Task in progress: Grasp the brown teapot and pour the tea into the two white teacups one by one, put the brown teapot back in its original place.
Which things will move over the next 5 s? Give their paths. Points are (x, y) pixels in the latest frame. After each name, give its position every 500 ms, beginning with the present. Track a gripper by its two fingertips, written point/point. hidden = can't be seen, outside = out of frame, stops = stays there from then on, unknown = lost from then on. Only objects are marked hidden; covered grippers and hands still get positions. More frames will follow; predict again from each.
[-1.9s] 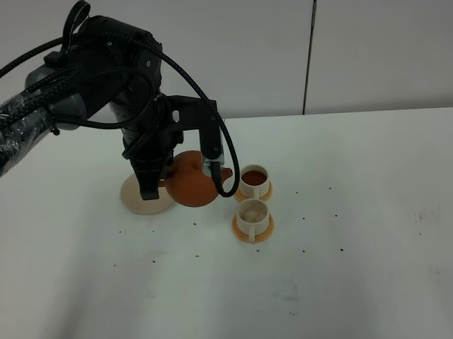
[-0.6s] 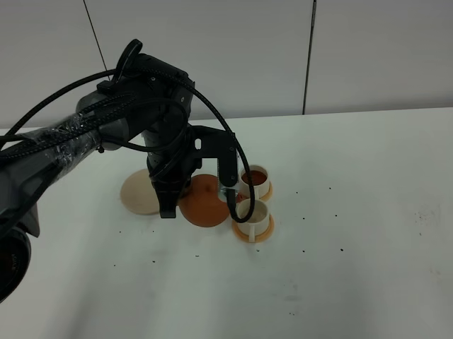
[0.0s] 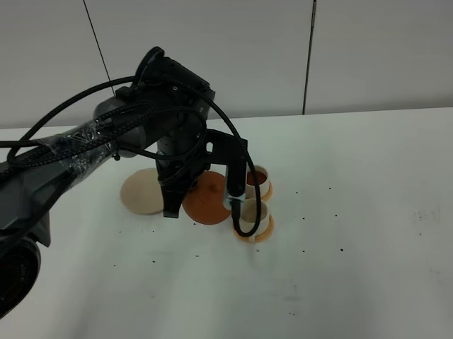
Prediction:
brown teapot: (209, 198) (209, 195) (209, 193) (209, 191) (210, 187) (207, 184) (206, 180) (209, 177) (212, 174) stops
black robot gripper: (171, 215)/(175, 203) (171, 213)/(175, 202) (171, 212)/(175, 200) (171, 210)/(175, 199) (172, 208)/(176, 197) (168, 204)/(173, 193) (166, 201)/(172, 191) (169, 199)/(175, 188) (173, 196)/(178, 186) stops

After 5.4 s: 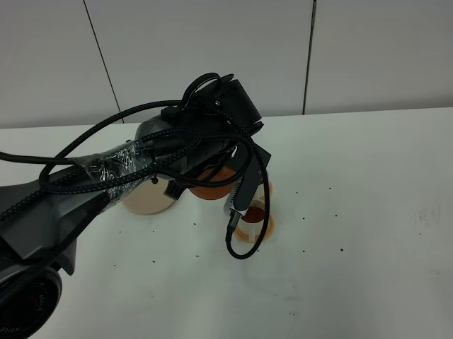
brown teapot: (211, 175) (211, 175) (211, 175) (211, 177) (213, 183) (220, 192) (229, 194) (227, 186) (231, 191) (230, 191) (214, 185)
black robot gripper: (171, 196)/(176, 185) (169, 195)/(174, 185) (169, 195)/(174, 184) (170, 197)/(175, 186) (174, 204)/(179, 193) (185, 216)/(189, 205) (196, 218)/(200, 206) (195, 210)/(198, 198) (199, 212)/(200, 200) (197, 212)/(198, 200) (183, 206)/(182, 194)

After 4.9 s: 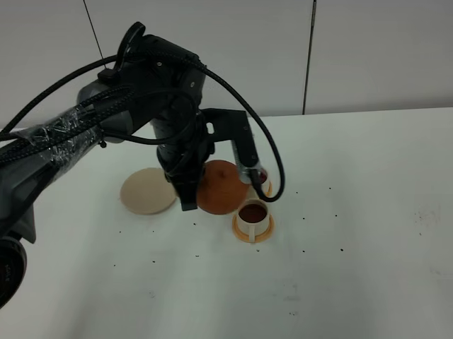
brown teapot: (222, 188) (171, 172) (156, 175) (161, 181) (148, 183) (142, 182) (142, 182) (144, 185) stops
black robot gripper: (190, 208)/(190, 196) (146, 191)/(141, 180) (137, 192)/(128, 181) (147, 198)/(135, 188) (136, 198)/(123, 187) (131, 196)/(117, 186) (132, 196)/(118, 186) (134, 200)/(118, 191) (135, 199)/(119, 191) (137, 198)/(121, 193) (140, 197)/(125, 194)

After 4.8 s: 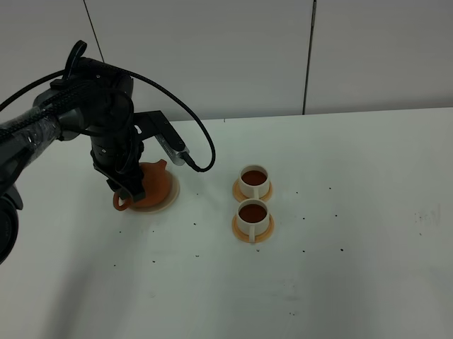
black robot gripper: (139, 198)/(124, 195) (142, 196)/(127, 194) (145, 195)/(130, 193) (144, 196)/(131, 195) (142, 199)/(129, 199) (139, 191)/(127, 193) (131, 166)/(120, 167) outside outside outside outside

